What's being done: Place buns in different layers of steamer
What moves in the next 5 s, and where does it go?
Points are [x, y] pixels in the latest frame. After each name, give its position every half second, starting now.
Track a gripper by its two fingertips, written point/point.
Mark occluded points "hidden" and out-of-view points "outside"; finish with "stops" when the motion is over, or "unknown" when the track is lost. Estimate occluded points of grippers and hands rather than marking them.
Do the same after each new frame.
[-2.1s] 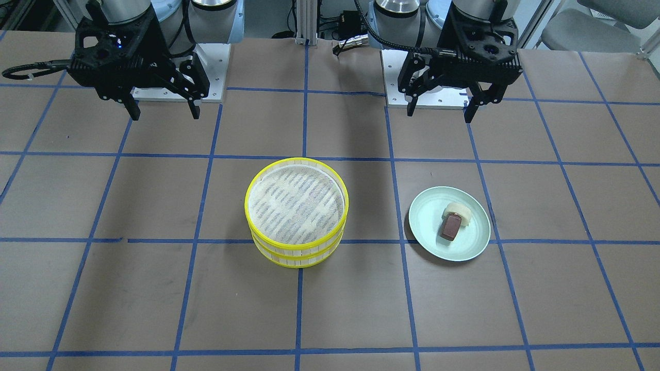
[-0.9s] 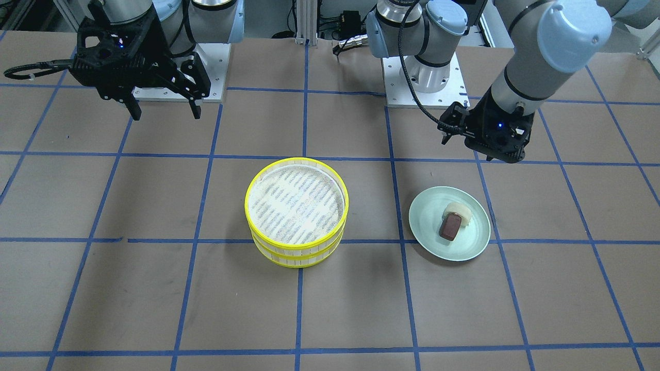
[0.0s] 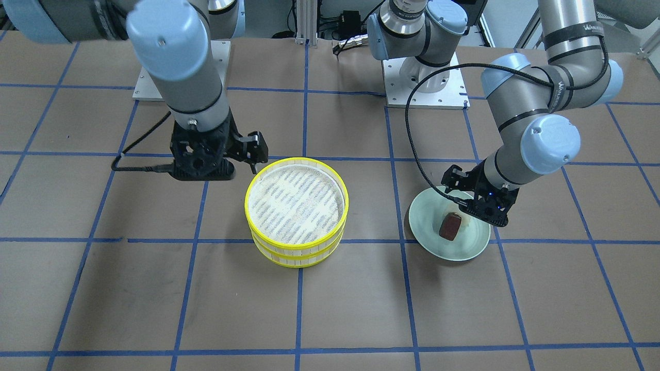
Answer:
yellow-rimmed steamer layer: [297, 207] [297, 204] [297, 201] [287, 193] [223, 159] [160, 125] [131, 111] [128, 108] stops
white bun: [458, 213] hidden hidden hidden hidden hidden hidden hidden hidden [411, 157] hidden
robot's left gripper: [478, 202]/[448, 189] [474, 212]/[445, 199] [474, 212]/[444, 200] [471, 216]/[443, 203] [466, 211]/[439, 198] [470, 214]/[446, 201] [460, 211]/[456, 209] [470, 213]/[467, 211] [496, 171]/[492, 169] [424, 152]/[419, 150] [346, 170]/[342, 168]
robot's right gripper: [250, 166]/[204, 167] [266, 198]/[230, 198] [257, 198]/[243, 197] [244, 189]/[241, 188] [203, 159]/[199, 158] [107, 117]/[102, 116] [74, 101]/[68, 100] [69, 96]/[63, 96] stops

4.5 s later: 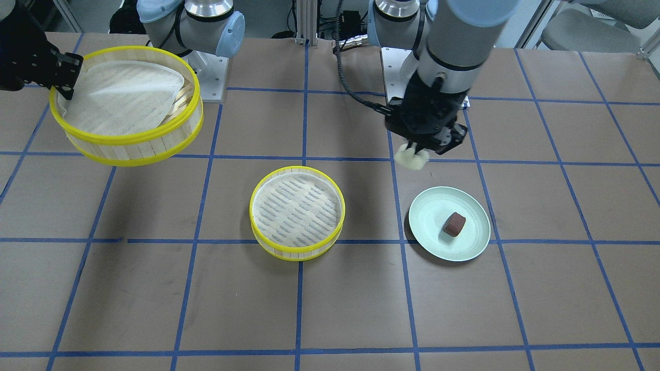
yellow-rimmed steamer layer: [127, 106] [127, 106] [128, 105] [129, 105] [132, 106] [163, 121] [207, 146] [280, 191] [305, 206] [302, 204] [299, 203]
white bun: [411, 157] hidden hidden hidden hidden hidden [323, 196] hidden hidden hidden hidden
robot's left gripper: [415, 152]/[411, 150] [343, 173]/[339, 170] [314, 184]/[311, 182] [310, 192]/[306, 190] [320, 202]/[293, 187] [337, 207]/[302, 188] [428, 216]/[387, 203] [456, 213]/[414, 201] [464, 214]/[422, 201] [490, 216]/[453, 199] [482, 221]/[449, 205]
robot's right gripper: [71, 95]/[65, 95] [71, 95]/[66, 95] [71, 95]/[66, 94] [72, 95]/[67, 94] [75, 95]/[70, 95] [85, 102]/[80, 102] [161, 145]/[156, 145] [252, 197]/[248, 197] [260, 200]/[257, 200] [251, 198]/[247, 197] [247, 198]/[243, 197]

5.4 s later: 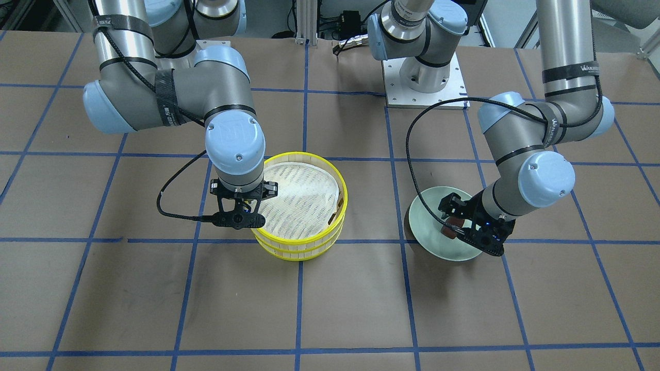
brown bun: [453, 226] hidden hidden hidden hidden [402, 187] [357, 181] [313, 175] [311, 181] [312, 189] [313, 196]
robot's left gripper: [477, 232]/[445, 216] [463, 234]/[434, 219] [452, 229]/[441, 223] [448, 228]/[445, 226] [450, 211]/[447, 209] [399, 179]/[395, 177] [346, 169]/[342, 168] [315, 173]/[312, 172] [312, 177]/[302, 175] [328, 179]/[288, 171] [373, 195]/[331, 185]
robot's right gripper: [248, 197]/[245, 197] [249, 195]/[245, 195] [249, 195]/[245, 195] [259, 192]/[224, 190] [236, 147]/[185, 145] [193, 118]/[138, 116] [193, 110]/[138, 110] stops

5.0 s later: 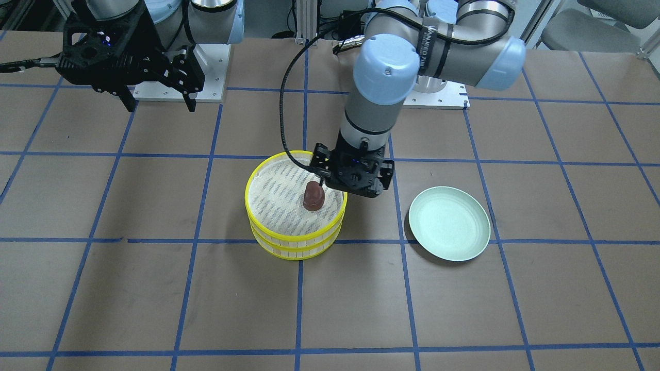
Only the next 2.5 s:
robot's left gripper: [367, 193]/[325, 184] [446, 192]/[400, 185] [473, 159]/[424, 154] [476, 151]/[426, 146] [472, 146]/[422, 140] [467, 144]/[417, 138]

